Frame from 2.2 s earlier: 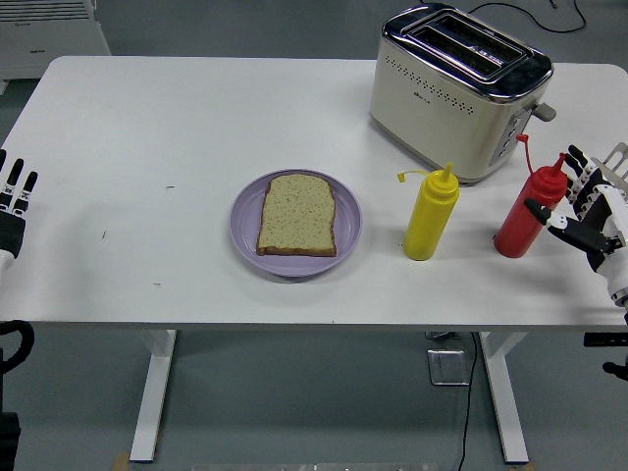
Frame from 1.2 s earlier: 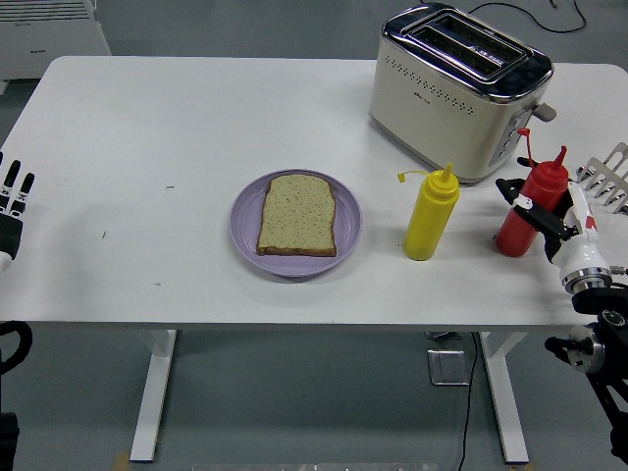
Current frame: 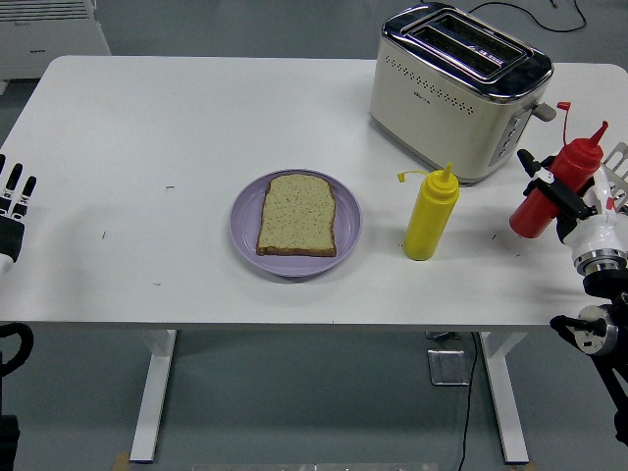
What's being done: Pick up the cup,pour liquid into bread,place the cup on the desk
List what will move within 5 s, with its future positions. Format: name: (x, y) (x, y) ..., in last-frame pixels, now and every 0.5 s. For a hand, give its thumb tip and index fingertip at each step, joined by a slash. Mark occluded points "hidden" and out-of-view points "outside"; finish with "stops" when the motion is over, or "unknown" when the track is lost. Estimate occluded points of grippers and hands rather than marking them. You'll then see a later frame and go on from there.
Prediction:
red squeeze bottle: (556, 186) (587, 71) (494, 41) (456, 43) (422, 82) (413, 96) (515, 18) (586, 69) (569, 154) (547, 188) (533, 203)
right hand: (521, 153)/(546, 160) (526, 51)/(557, 50) (445, 63)/(457, 35) (426, 89)/(418, 22) (400, 128)/(383, 64) (389, 138)/(372, 79) (459, 33)/(480, 13) (529, 52)/(549, 48) (534, 120)/(550, 121) (518, 154)/(529, 155) (507, 169)/(516, 168)

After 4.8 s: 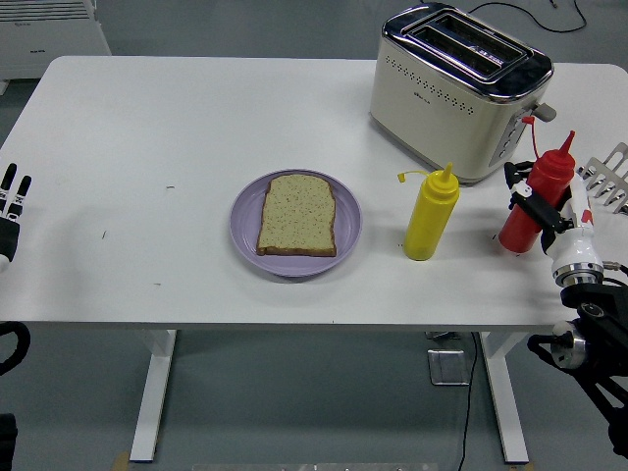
red squeeze bottle: (537, 200) (528, 208) (531, 212) (529, 218) stops
left hand: (0, 201)/(0, 157) (0, 203)/(0, 159) (0, 203)/(0, 159) (0, 200)/(0, 156) (0, 198)/(0, 154) (0, 196)/(0, 152) (0, 200)/(0, 156) (0, 203)/(3, 159) (0, 205)/(9, 161) (0, 206)/(12, 162) (0, 206)/(14, 162)
right hand: (508, 166)/(518, 166) (504, 174)/(513, 172) (515, 175)/(523, 166) (513, 198)/(558, 158) (556, 203)/(598, 151) outside outside (626, 224)/(621, 174) (626, 226)/(626, 176) outside (626, 229)/(626, 180)

